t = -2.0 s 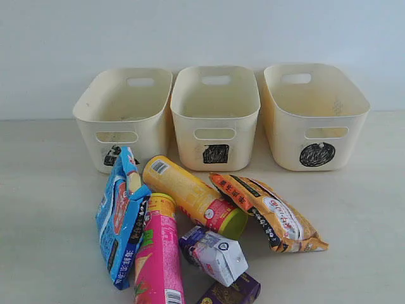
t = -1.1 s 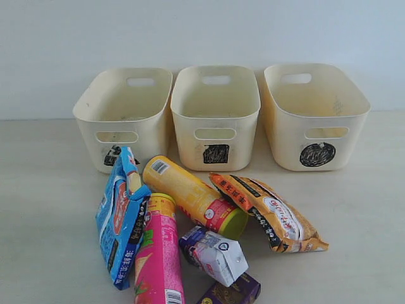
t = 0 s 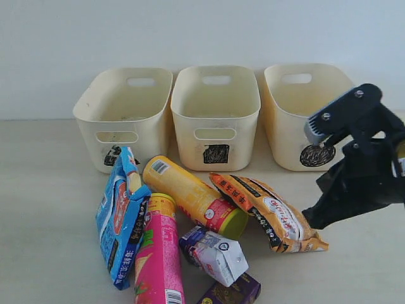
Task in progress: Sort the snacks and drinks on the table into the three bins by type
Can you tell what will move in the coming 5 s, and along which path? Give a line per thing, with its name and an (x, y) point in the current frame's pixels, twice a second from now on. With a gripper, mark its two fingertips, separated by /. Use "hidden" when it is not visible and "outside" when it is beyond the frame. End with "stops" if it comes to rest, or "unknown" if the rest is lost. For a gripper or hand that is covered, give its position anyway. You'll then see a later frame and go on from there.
orange noodle packet: (270, 213) (270, 213) (269, 211) (265, 199) (263, 194) (271, 189) (282, 144) (295, 84) (315, 49) (320, 92) (321, 109)
robot's right gripper: (320, 186)/(320, 186) (268, 242)/(314, 193) (261, 253)/(294, 211) (247, 230)/(275, 192) (256, 229)/(270, 198) (272, 209)/(274, 202) (286, 154)/(287, 153) (307, 57)/(308, 56) (325, 18)/(325, 18) (304, 59)/(312, 54) (313, 57)/(351, 45)

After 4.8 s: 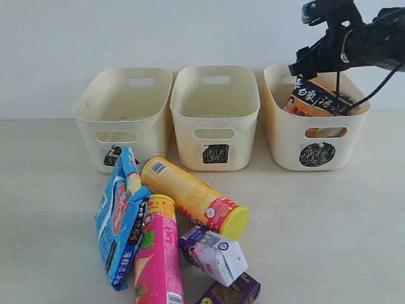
blue noodle packet: (121, 219) (121, 219) (121, 219) (121, 219) (121, 219) (117, 221) (113, 225) (107, 205) (133, 164) (190, 114) (267, 66)
yellow chips can: (194, 198) (194, 198) (194, 198) (194, 198) (194, 198) (194, 198) (194, 198) (205, 192) (203, 194) (199, 197) (199, 197)
robot's right gripper: (298, 65)/(332, 50) (334, 73)/(339, 70) (278, 101)/(278, 101) (186, 140)/(193, 136) (100, 183)/(142, 157) (102, 207)/(141, 179) (97, 231)/(129, 204) (100, 208)/(111, 199) (105, 158)/(118, 150) (184, 106)/(195, 104) (274, 57)/(285, 57)

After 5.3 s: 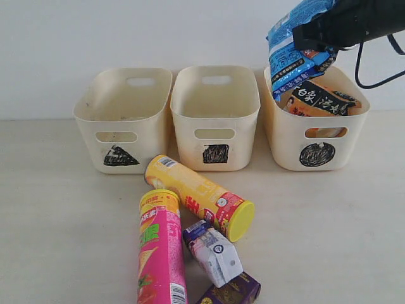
blue noodle packet: (302, 47) (303, 67) (301, 106) stops
robot's right gripper: (291, 46)/(302, 44) (293, 69)/(302, 64) (283, 88)/(316, 73) (336, 71)/(336, 71) outside outside outside outside outside outside outside

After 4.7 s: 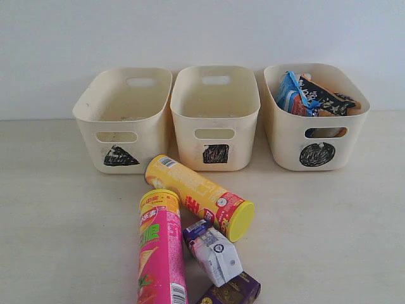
robot's left gripper: outside outside outside outside outside outside outside outside (36, 166)/(39, 167) (130, 184)/(149, 192) (137, 206)/(182, 229)

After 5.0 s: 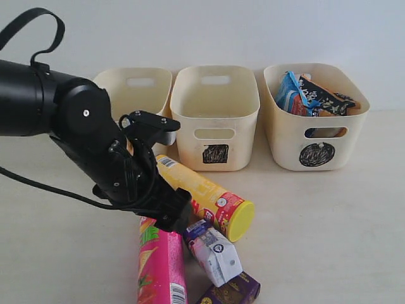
pink chips can: (161, 251) (157, 253) (148, 255) (132, 257) (114, 251) (89, 210) (82, 135) (99, 71) (113, 63) (124, 97) (131, 123)
robot's left gripper: (137, 206)/(182, 229) (139, 218)/(184, 240) (131, 229)/(173, 255) (124, 244)/(157, 265) (120, 244)/(150, 265) (94, 206)/(127, 230) (70, 90)/(108, 103) (85, 37)/(119, 43) (109, 56)/(139, 60) (113, 77)/(142, 81) (107, 72)/(136, 81)

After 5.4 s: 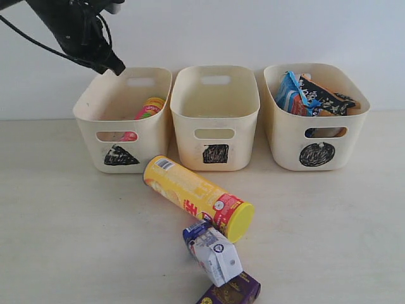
yellow chips can: (198, 198) (198, 198) (198, 198) (198, 198) (198, 198) (200, 196) (201, 194) (186, 149) (167, 95) (139, 51) (115, 34)
robot's left gripper: (102, 69)/(104, 71) (122, 111)/(123, 113) (173, 155)/(172, 159) (197, 170)/(173, 205) (203, 172)/(182, 205) (206, 175)/(187, 208) (205, 182)/(189, 210) (201, 162)/(186, 192) (188, 109)/(186, 145) (116, 49)/(143, 67) (110, 42)/(140, 51)

